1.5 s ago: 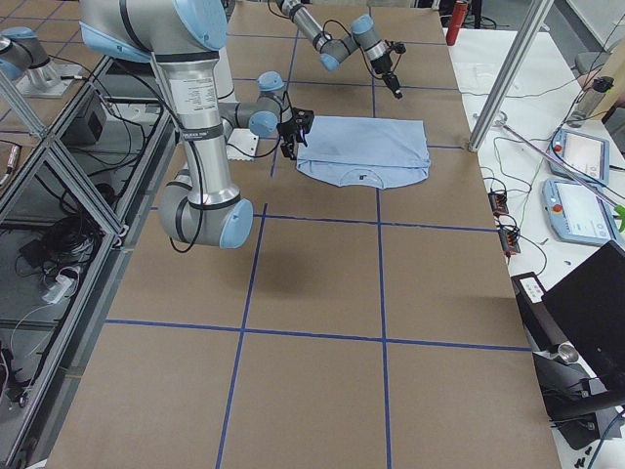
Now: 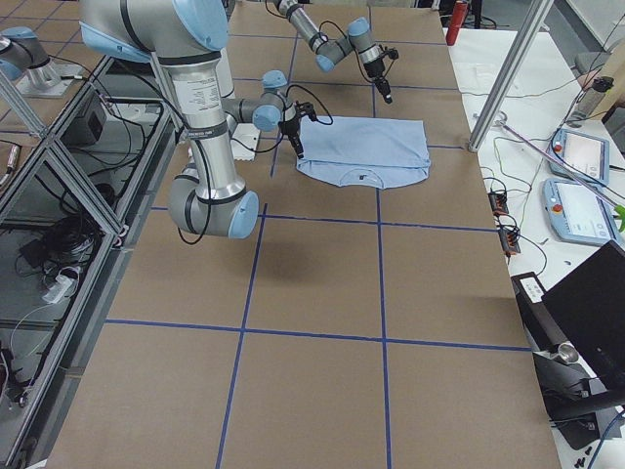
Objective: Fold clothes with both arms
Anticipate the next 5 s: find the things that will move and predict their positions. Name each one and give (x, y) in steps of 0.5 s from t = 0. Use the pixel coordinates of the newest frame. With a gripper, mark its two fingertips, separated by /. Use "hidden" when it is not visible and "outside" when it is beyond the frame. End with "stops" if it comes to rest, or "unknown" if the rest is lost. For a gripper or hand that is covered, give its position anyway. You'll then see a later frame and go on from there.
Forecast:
robot's right gripper: (298, 151)/(301, 158) (299, 153)/(301, 156) (303, 153)/(303, 153) (302, 165)/(302, 165) (298, 172)/(298, 172) (295, 173)/(296, 177) (296, 164)/(298, 174) (313, 163)/(316, 171) (321, 166)/(323, 171) (322, 170)/(322, 170) (322, 164)/(323, 168)

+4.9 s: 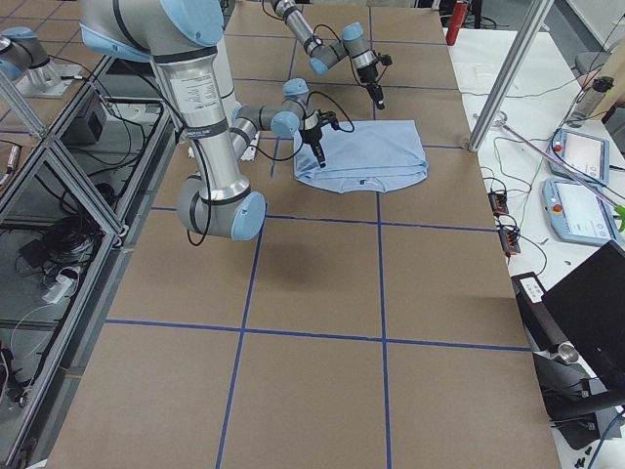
robot's right gripper: (322, 165)/(323, 167) (321, 166)/(323, 171) (322, 169)/(322, 169) (325, 170)/(325, 170) (322, 175)/(322, 175) (319, 175)/(320, 179) (318, 167)/(320, 175) (317, 163)/(310, 174) (313, 172)/(304, 182) (309, 175)/(300, 184) (307, 178)/(301, 184)

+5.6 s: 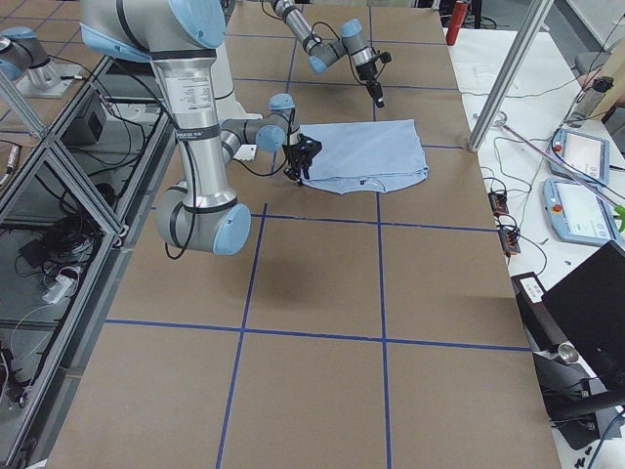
robot's left gripper: (380, 107)/(382, 108) (380, 107)/(382, 108) (380, 107)/(382, 108) (376, 107)/(378, 107) (339, 105)/(342, 105) (305, 114)/(309, 115) (288, 120)/(292, 122) stops
robot's right gripper: (307, 179)/(301, 185) (306, 181)/(300, 186) (303, 181)/(302, 182) (301, 173)/(300, 174) (300, 170)/(300, 170) stops

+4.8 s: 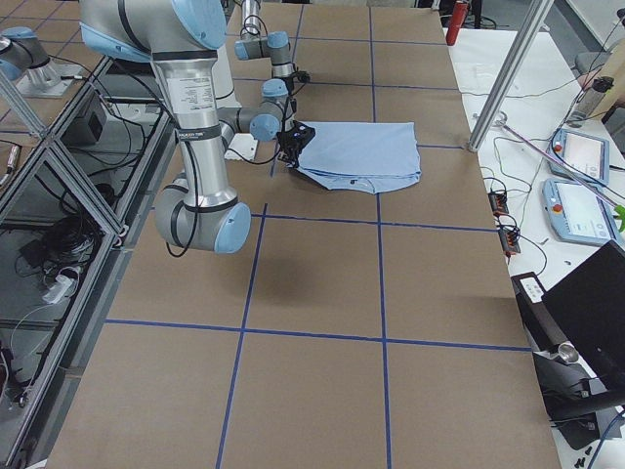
robot's left gripper: (289, 122)/(293, 124) (289, 123)/(293, 124) (293, 123)/(294, 123) (293, 113)/(293, 113) (288, 93)/(289, 93) (319, 82)/(319, 82) (349, 89)/(350, 89) (376, 100)/(376, 100) (399, 104)/(404, 106) (396, 87)/(401, 90) (390, 34)/(388, 39)
robot's right gripper: (296, 167)/(296, 168) (296, 167)/(296, 168) (297, 167)/(296, 167) (296, 163)/(296, 164) (298, 148)/(298, 149) (329, 140)/(329, 140) (356, 143)/(356, 144) (379, 155)/(379, 156) (418, 177)/(417, 187) (430, 185)/(430, 207) (441, 228)/(442, 257)

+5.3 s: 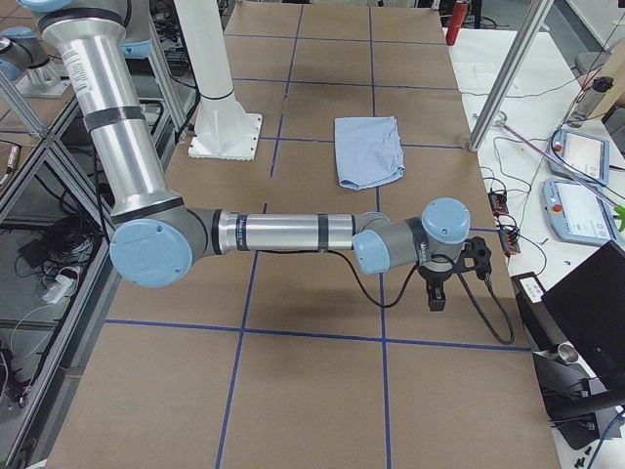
robot's left gripper: outside/(381, 7) outside outside outside outside outside outside outside outside stops
robot's right gripper: (427, 270)/(433, 304) (390, 285)/(394, 320) (363, 293)/(365, 327) (354, 293)/(356, 326) (350, 295)/(352, 328) (348, 290)/(350, 323) (347, 291)/(349, 323) (347, 289)/(349, 322) stops

